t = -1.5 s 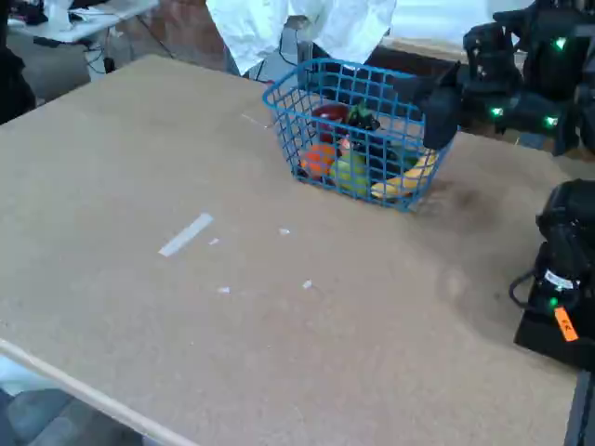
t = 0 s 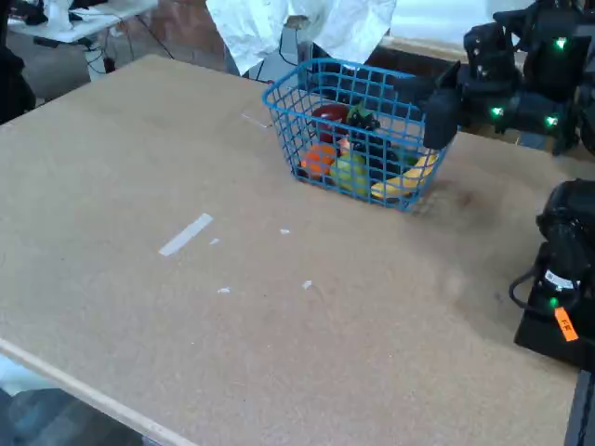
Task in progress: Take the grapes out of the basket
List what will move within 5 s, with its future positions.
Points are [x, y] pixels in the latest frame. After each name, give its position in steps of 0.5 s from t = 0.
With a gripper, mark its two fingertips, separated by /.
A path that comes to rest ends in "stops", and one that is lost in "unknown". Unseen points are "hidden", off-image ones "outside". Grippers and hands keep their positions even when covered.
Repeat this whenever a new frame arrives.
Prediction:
bunch of dark grapes: [371, 142] [371, 142] [371, 142] [371, 142] [371, 142] [371, 142] [371, 142] [371, 142] [372, 143] [374, 142] [381, 134]
blue plastic basket: [365, 132] [365, 132] [365, 132] [365, 132] [365, 132] [365, 132] [365, 132] [366, 131] [366, 131] [368, 129] [376, 124]
gripper: [393, 85]/[393, 85] [404, 70]/[404, 70] outside outside [414, 7]/[429, 4] [402, 26]/[437, 19] [376, 74]/[421, 65] [350, 98]/[391, 87] [345, 123]/[384, 111] [346, 127]/[386, 118] [347, 104]/[388, 99]

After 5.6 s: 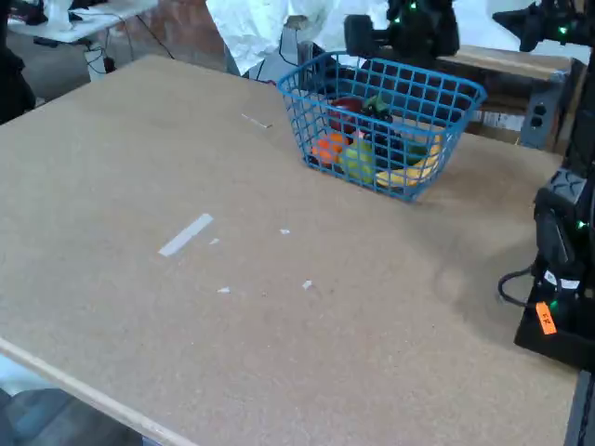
bunch of dark grapes: [382, 133] [382, 133] [382, 133] [382, 133] [383, 134] [383, 118] [380, 77] [361, 32] [317, 37] [273, 125] [260, 211]
gripper: [364, 59]/[408, 58] [368, 101]/[410, 98] [362, 102]/[403, 98] [357, 119]/[396, 115] [355, 133]/[391, 129] [364, 122]/[379, 121] [364, 76]/[380, 76] [331, 7]/[346, 9] [280, 26]/[290, 26] [242, 130]/[247, 125] [234, 238]/[238, 228]

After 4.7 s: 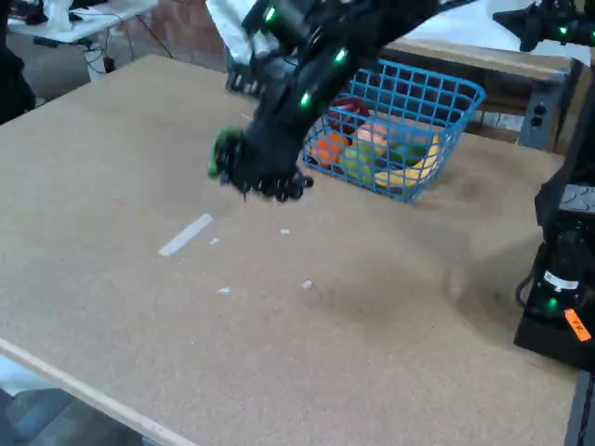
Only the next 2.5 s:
bunch of dark grapes: [258, 169] [260, 239] [264, 263] [240, 268] [228, 281] [228, 281]
gripper: [235, 182]/[239, 175] [242, 260]/[247, 249] [250, 285]/[253, 274] [229, 280]/[235, 264] [223, 280]/[231, 260] [222, 279]/[231, 259]

